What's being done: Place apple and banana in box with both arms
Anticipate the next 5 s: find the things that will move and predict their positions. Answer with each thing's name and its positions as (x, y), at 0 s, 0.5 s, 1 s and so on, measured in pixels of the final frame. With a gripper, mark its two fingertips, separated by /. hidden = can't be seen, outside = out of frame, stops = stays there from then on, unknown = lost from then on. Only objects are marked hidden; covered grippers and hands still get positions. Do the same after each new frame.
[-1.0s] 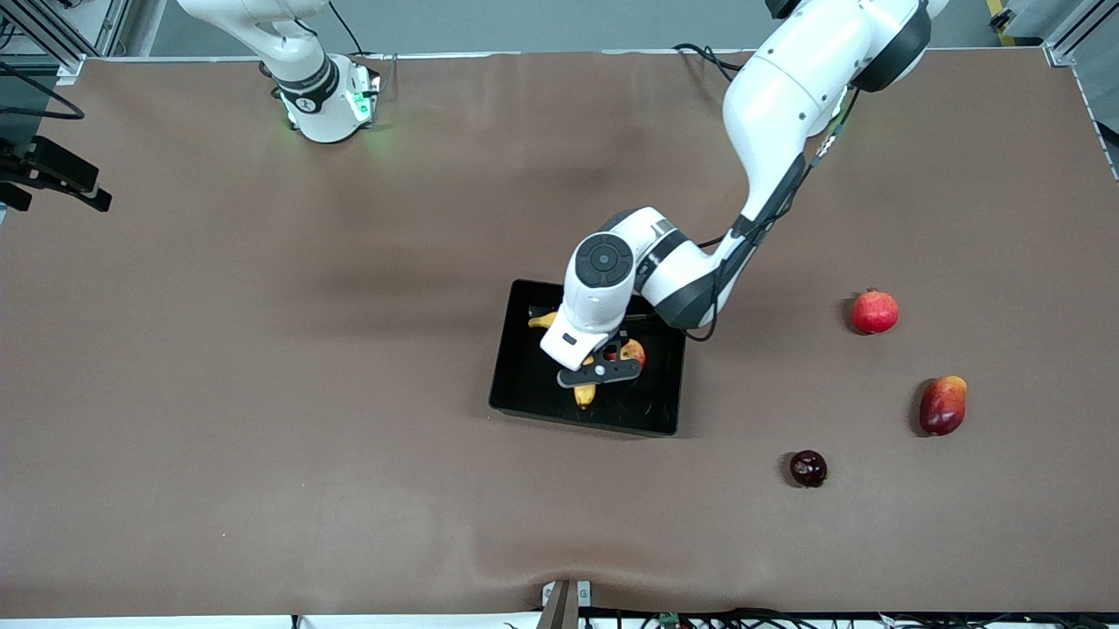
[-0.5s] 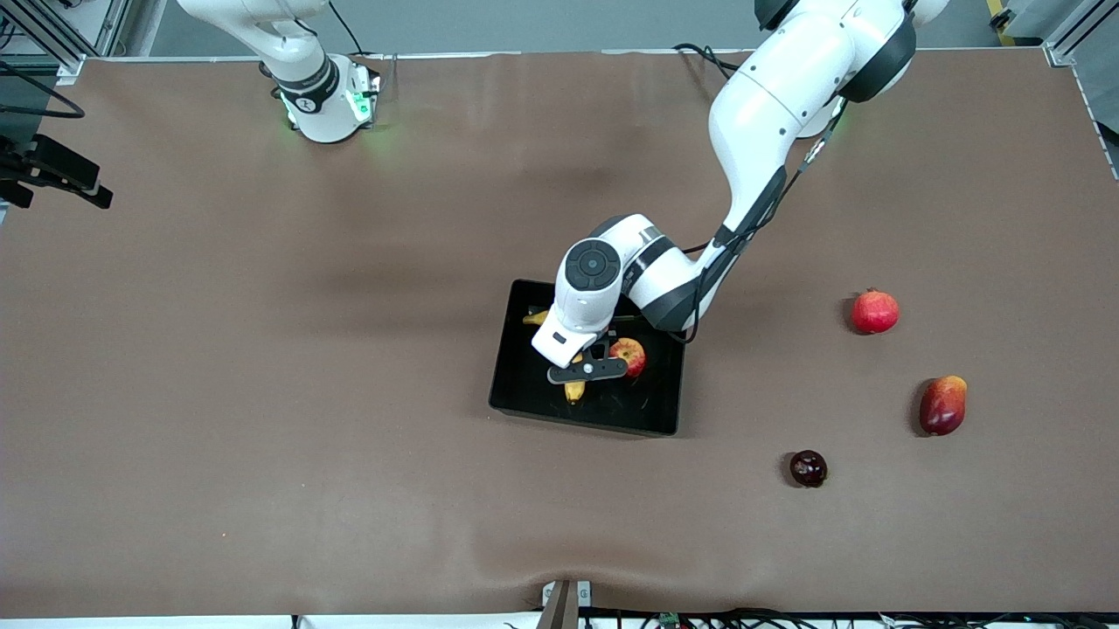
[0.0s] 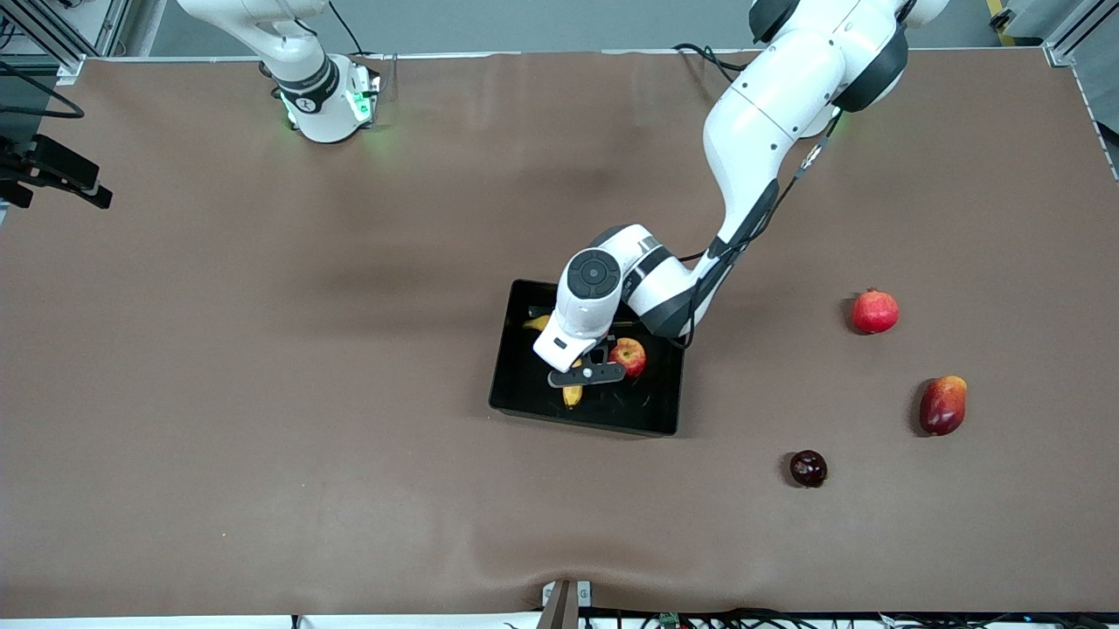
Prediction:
robot's left gripper: (559, 360)/(583, 357) (566, 367)/(616, 361) (753, 381)/(818, 369) (902, 333)/(977, 330) (931, 296)/(1009, 293) (936, 286)/(1012, 286) (924, 295)/(996, 295) (946, 303)/(1023, 303) (959, 285)/(1040, 285) (959, 282)/(1040, 281) (971, 255)/(1051, 253)

